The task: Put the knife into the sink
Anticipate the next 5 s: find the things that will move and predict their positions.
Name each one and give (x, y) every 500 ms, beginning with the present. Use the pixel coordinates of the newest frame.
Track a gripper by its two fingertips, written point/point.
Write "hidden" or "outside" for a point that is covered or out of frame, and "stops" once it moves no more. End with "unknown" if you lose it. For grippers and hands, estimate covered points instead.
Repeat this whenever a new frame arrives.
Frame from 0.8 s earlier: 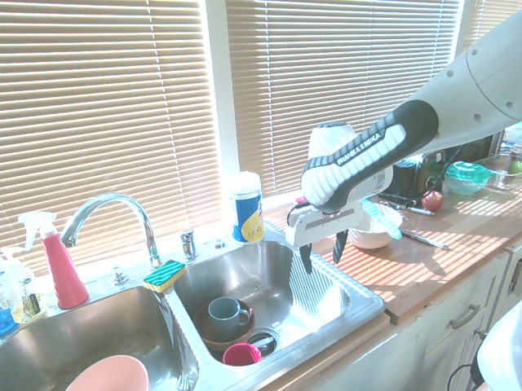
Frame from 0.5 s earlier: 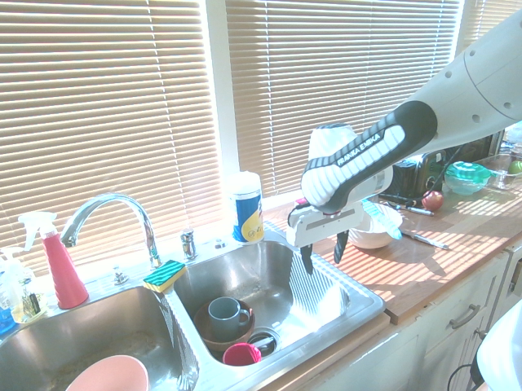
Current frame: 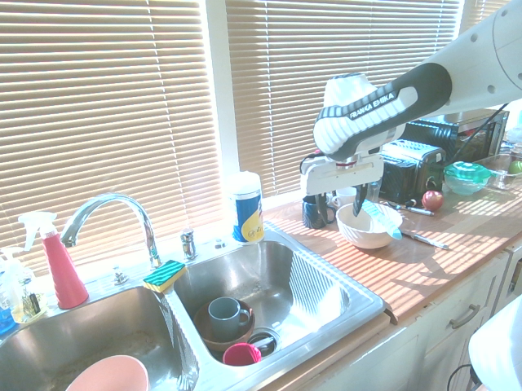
light blue knife: (381, 219) (381, 219) (381, 219) (381, 219) (378, 217) (373, 211) (367, 205) (345, 217) (303, 250) (277, 277) (270, 298)
robot gripper: (325, 223)/(356, 217) (355, 224)/(386, 219) (372, 225)/(404, 222) (372, 228)/(399, 225) (372, 226)/(392, 224) (369, 220)/(387, 217) (366, 215)/(381, 210) (347, 228)/(359, 221) (308, 261)/(318, 253) (285, 292)/(294, 282) (279, 319)/(288, 309)

